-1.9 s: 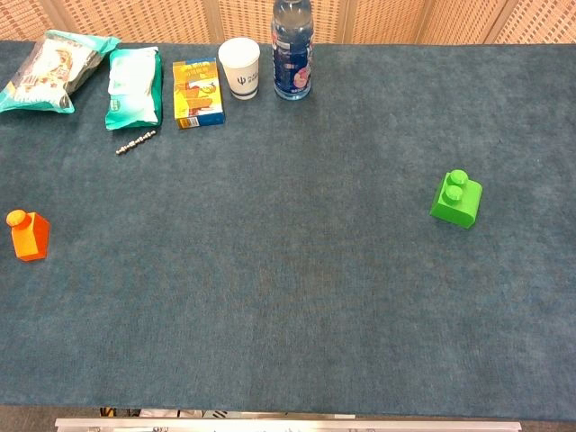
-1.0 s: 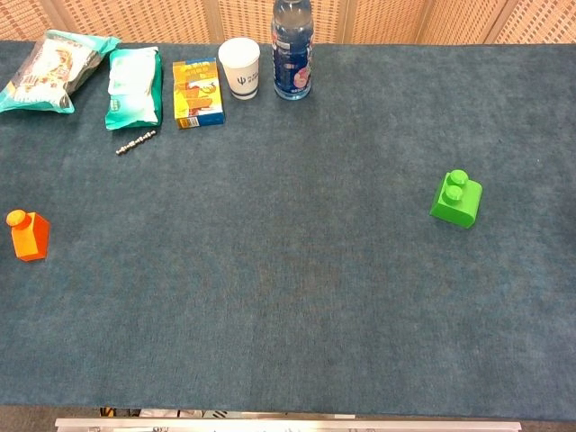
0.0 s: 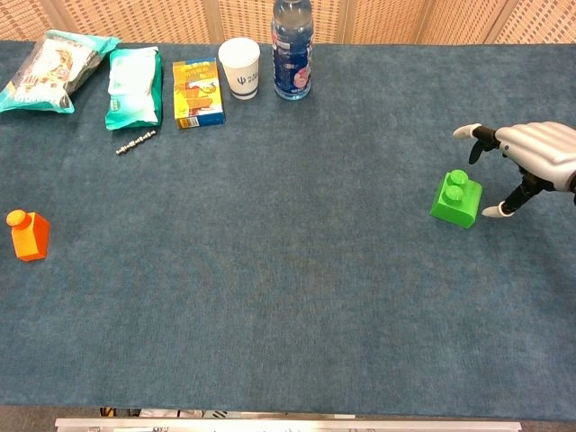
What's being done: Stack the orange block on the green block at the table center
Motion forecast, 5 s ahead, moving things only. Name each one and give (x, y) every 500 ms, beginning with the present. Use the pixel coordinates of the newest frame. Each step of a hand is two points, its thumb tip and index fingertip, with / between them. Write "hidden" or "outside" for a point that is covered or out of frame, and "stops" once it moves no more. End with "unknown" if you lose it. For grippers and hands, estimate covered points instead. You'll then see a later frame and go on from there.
green block: (456, 199) (455, 199) (445, 201) (442, 198) (415, 186) (344, 176) (282, 181) (242, 196) (227, 201) (222, 204) (221, 207)
right robot hand: (483, 212)/(455, 135) (460, 225)/(427, 150) (443, 230)/(405, 159) (445, 217)/(412, 155) (416, 206)/(384, 163) (348, 194)/(309, 156) (289, 199)/(245, 166) (248, 213)/(204, 183) (230, 218)/(187, 189) (231, 218)/(178, 180) (264, 184)/(197, 125)

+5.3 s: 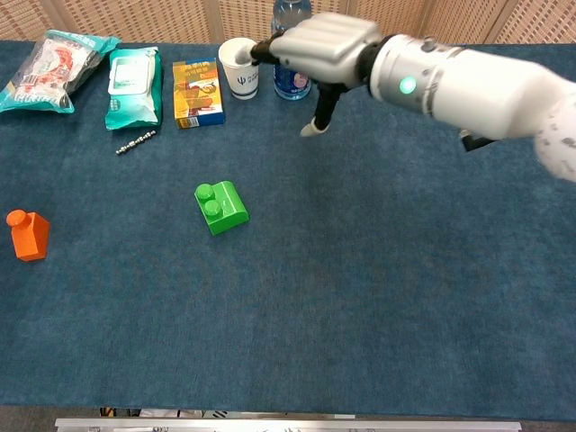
orange block: (29, 235) (29, 235) (29, 235) (29, 235) (29, 235) (25, 236) (20, 238) (17, 239) (14, 236) (14, 234) (25, 220)
left robot hand: outside (3, 220)/(37, 160) (3, 220)/(40, 180) (8, 234)/(46, 200) (9, 241)/(47, 210) (4, 245)/(37, 217) (2, 245)/(25, 222) (5, 246)/(20, 225) (6, 245)/(16, 224) (9, 244)/(13, 221) (20, 230)/(26, 207)
right robot hand: (302, 133)/(238, 60) (400, 95)/(341, 7) (438, 96)/(385, 3) (452, 95)/(403, 0) (455, 96)/(408, 0) (455, 97)/(407, 0) (457, 95)/(410, 0) (462, 91)/(416, 0) (465, 89)/(419, 0) (468, 85)/(423, 0) (472, 78)/(429, 0)

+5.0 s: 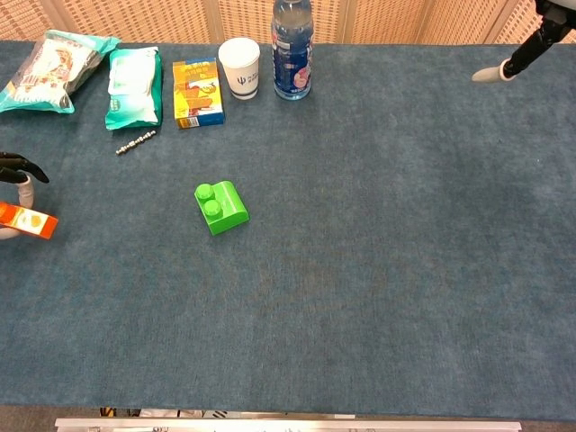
orange block: (25, 220) (74, 194) (141, 181) (190, 183) (204, 186) (207, 193) (211, 194) (217, 192) (217, 193) (212, 193) (211, 190)
left robot hand: (20, 230)/(26, 207) (68, 207)/(79, 181) (132, 191)/(147, 169) (181, 191)/(196, 170) (196, 194)/(211, 174) (200, 201)/(214, 183) (203, 202)/(218, 184) (209, 198)/(225, 181) (208, 198)/(224, 182) (202, 198)/(219, 182) (201, 196)/(218, 180)
right robot hand: (472, 78)/(429, 0) (498, 76)/(455, 0) (530, 69)/(489, 0) (560, 65)/(522, 0) (571, 66)/(535, 0) outside outside outside outside outside outside

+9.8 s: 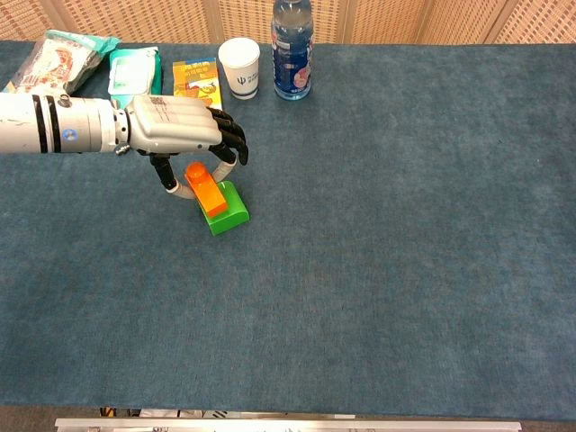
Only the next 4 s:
left robot hand: (196, 194)/(214, 179) (197, 197)/(215, 182) (198, 200)/(216, 184) (199, 202)/(215, 185) (197, 200)/(213, 184) (186, 175)/(248, 124) (96, 114)/(121, 52) outside outside

